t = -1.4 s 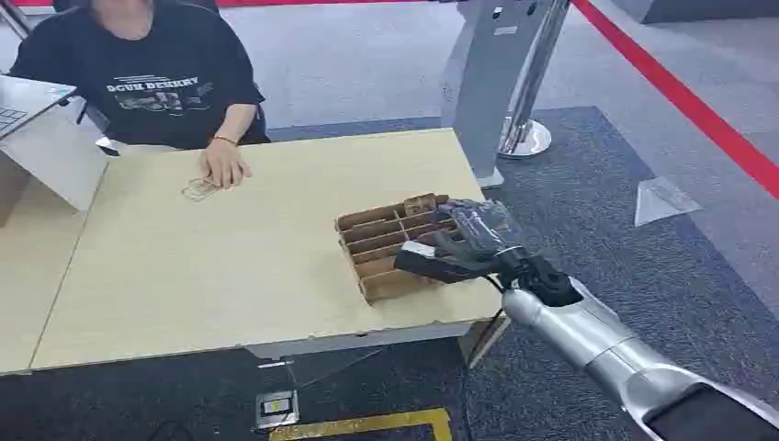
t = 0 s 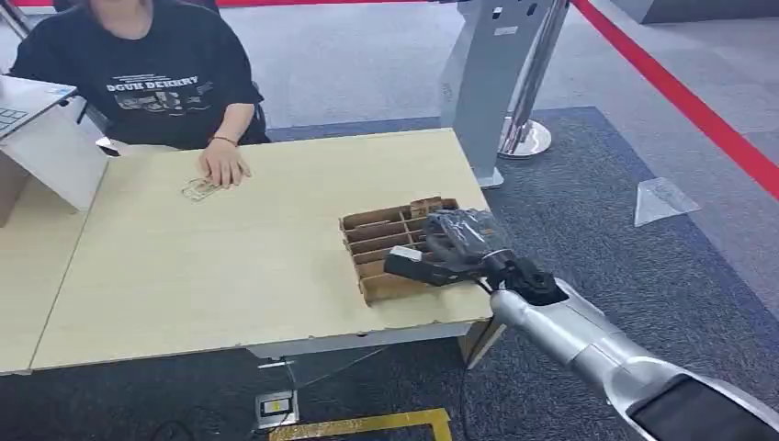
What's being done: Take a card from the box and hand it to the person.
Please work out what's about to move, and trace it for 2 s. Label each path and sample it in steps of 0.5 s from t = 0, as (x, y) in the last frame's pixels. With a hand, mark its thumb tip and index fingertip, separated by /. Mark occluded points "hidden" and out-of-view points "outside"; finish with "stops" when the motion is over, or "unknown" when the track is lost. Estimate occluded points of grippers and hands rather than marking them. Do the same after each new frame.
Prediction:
human hand on the left: (206, 178)/(215, 188) (208, 170)/(219, 182) (211, 161)/(223, 175) (279, 142)/(290, 157) (364, 120)/(372, 136)
right five-fingered robot hand: (428, 238)/(428, 223) (432, 208)/(430, 197) (436, 178)/(432, 172) (416, 157)/(412, 150) (389, 138)/(387, 129)

